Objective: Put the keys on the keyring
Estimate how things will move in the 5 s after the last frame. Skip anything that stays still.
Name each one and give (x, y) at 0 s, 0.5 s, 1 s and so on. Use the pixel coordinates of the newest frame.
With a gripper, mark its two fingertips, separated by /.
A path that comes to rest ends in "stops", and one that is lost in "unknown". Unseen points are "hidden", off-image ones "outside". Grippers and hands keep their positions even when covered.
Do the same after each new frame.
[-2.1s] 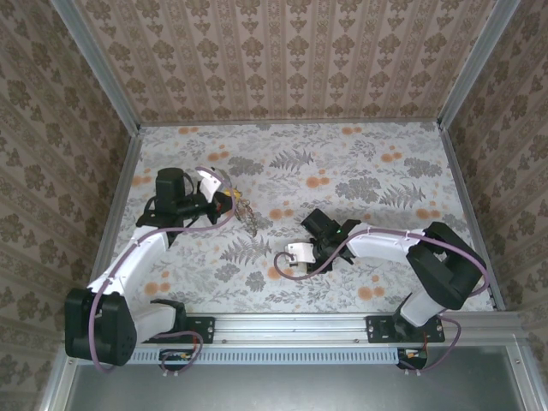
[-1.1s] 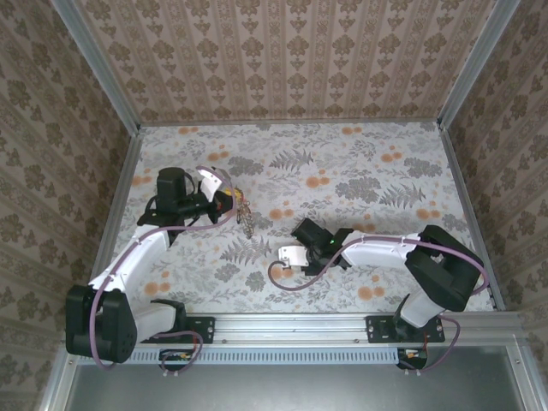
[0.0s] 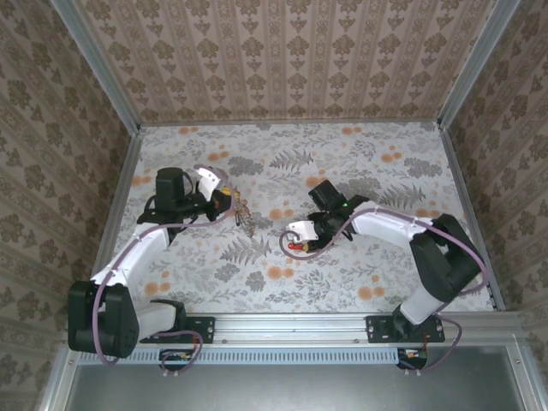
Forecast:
metal keyring holder with rings and tags: (243, 212) (242, 212) (241, 212) (241, 212) (241, 212) (241, 212) (240, 212) (240, 212) (240, 212) (251, 219) (265, 227)
key with red tag: (296, 246) hidden hidden hidden hidden hidden hidden hidden hidden hidden (283, 220)
robot's left gripper: (236, 195)/(236, 195) (234, 194)/(234, 194) (233, 194)/(233, 194) (233, 194)/(233, 194) (233, 194)/(233, 194) (233, 194)/(233, 194) (233, 196)/(233, 196) (233, 196)/(233, 196) (234, 196)/(234, 196) (246, 203)/(246, 203) (260, 208)/(260, 208)
robot's right gripper: (305, 248)/(301, 236) (304, 255)/(299, 246) (307, 254)/(303, 247) (304, 253)/(299, 244) (308, 250)/(304, 244) (309, 247)/(309, 246) (302, 243)/(301, 240) (305, 245)/(303, 240) (303, 244)/(303, 242) (297, 230)/(297, 229) (286, 217)/(286, 216)

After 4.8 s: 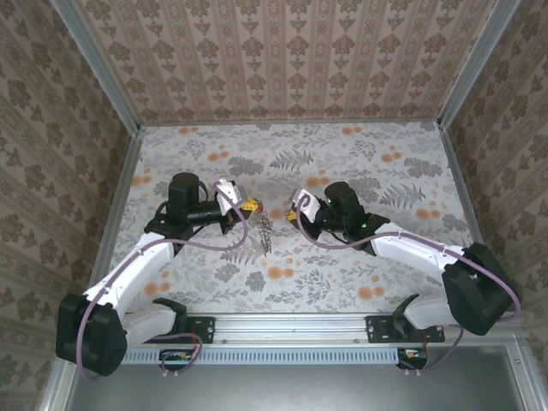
key with red tag: (289, 219) (273, 223) (271, 218) (271, 220) (273, 220) (273, 220) (274, 217) (274, 215) (275, 215) (278, 215) (283, 214)
robot's left gripper: (257, 206)/(257, 206) (263, 209)/(263, 209) (267, 212)/(267, 212) (266, 211)/(266, 211) (266, 211)/(266, 211) (266, 212)/(266, 212) (266, 213)/(266, 213) (268, 209)/(268, 209) (268, 207)/(268, 207) (269, 204)/(269, 204) (268, 198)/(268, 198)
robot's right gripper: (288, 217)/(289, 216) (278, 215)/(278, 214) (272, 218)/(272, 218) (272, 215)/(273, 214) (273, 214)/(273, 213) (273, 214)/(273, 213) (273, 212)/(274, 211) (274, 208)/(275, 208) (275, 208)/(276, 208) (279, 209)/(280, 209) (286, 210)/(287, 210)

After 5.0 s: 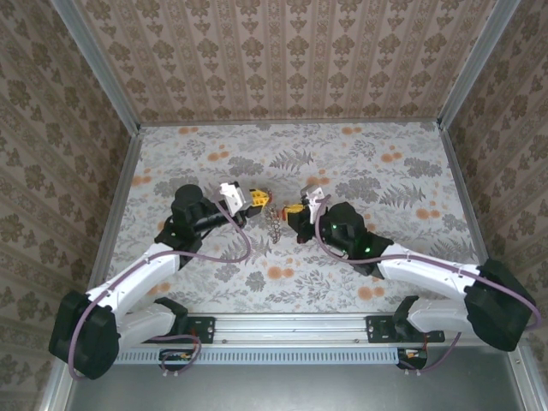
metal keyring holder with rings and tags: (271, 218) (274, 225) (274, 231) (271, 237) (277, 250) (277, 248) (278, 238) (281, 232) stops
key with red tag: (283, 214) (279, 215) (283, 219) (285, 224) (286, 233) (285, 232) (286, 226) (287, 221) stops
robot's left gripper: (267, 198)/(267, 198) (269, 205)/(269, 205) (271, 212)/(271, 212) (272, 221)/(272, 221) (275, 234)/(275, 234) (275, 233)/(275, 233) (278, 220)/(278, 220) (278, 217)/(278, 217) stops
robot's right gripper: (286, 210)/(287, 209) (282, 210)/(282, 209) (286, 216)/(287, 215) (288, 219)/(289, 218) (285, 228)/(285, 228) (284, 234)/(284, 233) (284, 225)/(285, 224) (291, 216)/(291, 215) stops

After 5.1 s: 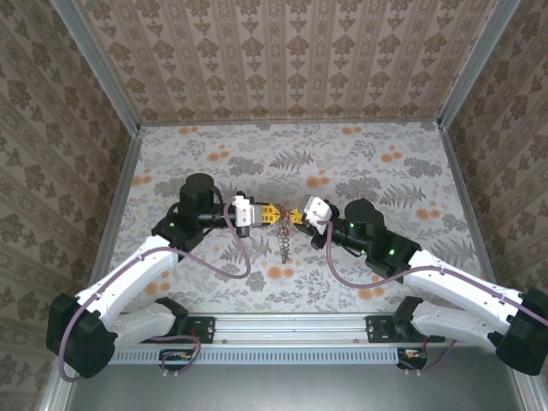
metal keyring holder with rings and tags: (283, 233) (283, 231) (281, 229) (280, 229) (281, 229) (278, 228) (259, 226) (261, 230) (262, 233) (262, 232) (262, 229)
key with red tag: (288, 219) (288, 219) (287, 220) (287, 220) (288, 220) (296, 235) (301, 262) stops
robot's left gripper: (279, 215)/(279, 215) (279, 214)/(279, 214) (280, 213)/(280, 213) (279, 212)/(279, 212) (279, 211)/(279, 211) (273, 211)/(273, 211) (258, 209)/(258, 209) stops
robot's right gripper: (291, 215)/(292, 214) (291, 215)/(291, 215) (290, 216)/(290, 215) (290, 216)/(290, 215) (291, 216)/(291, 215) (300, 229)/(300, 228) (317, 260)/(316, 255) (300, 239)/(302, 227) (272, 237)/(273, 229) (270, 234)/(271, 226) (263, 234)/(264, 227)

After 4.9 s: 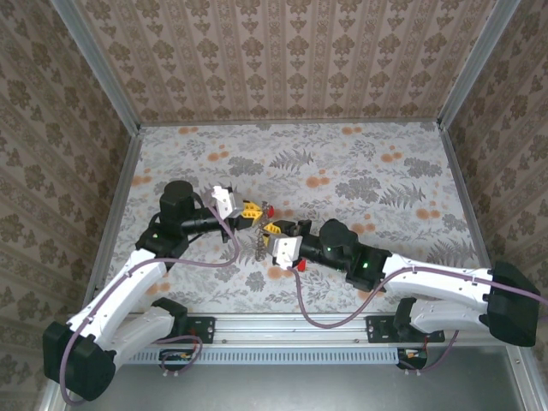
robot's right gripper: (264, 235)/(266, 228) (263, 229)/(265, 222) (267, 219)/(269, 214) (279, 234)/(281, 227) (276, 242)/(278, 232) (268, 237)/(272, 225) (267, 232)/(270, 222) (267, 230)/(269, 221) (265, 232)/(267, 224) (259, 233)/(261, 225) (258, 229)/(259, 226)

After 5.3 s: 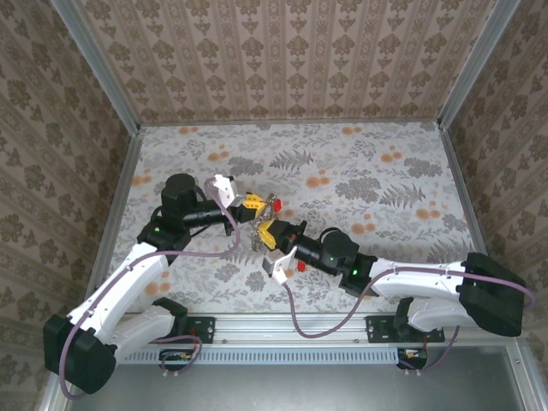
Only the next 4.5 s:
metal keyring holder with rings and tags: (264, 222) (271, 233) (277, 235) (274, 246) (272, 240) (270, 235) (267, 242) (270, 244) (273, 239) (275, 234)
robot's left gripper: (264, 204)/(264, 204) (258, 196)/(263, 209) (253, 207)/(255, 222) (266, 219)/(267, 226) (267, 222)/(267, 227) (266, 219)/(267, 227) (266, 218)/(267, 225) (268, 222)/(268, 222) (270, 219)/(270, 219) (272, 215)/(272, 215)
robot's right gripper: (259, 228)/(260, 227) (272, 217)/(272, 216) (279, 217)/(279, 216) (273, 221)/(273, 220) (271, 222)/(271, 221) (271, 221)/(271, 220) (269, 224)/(269, 223) (270, 223)/(270, 222) (276, 227)/(277, 220) (279, 226)/(281, 217)

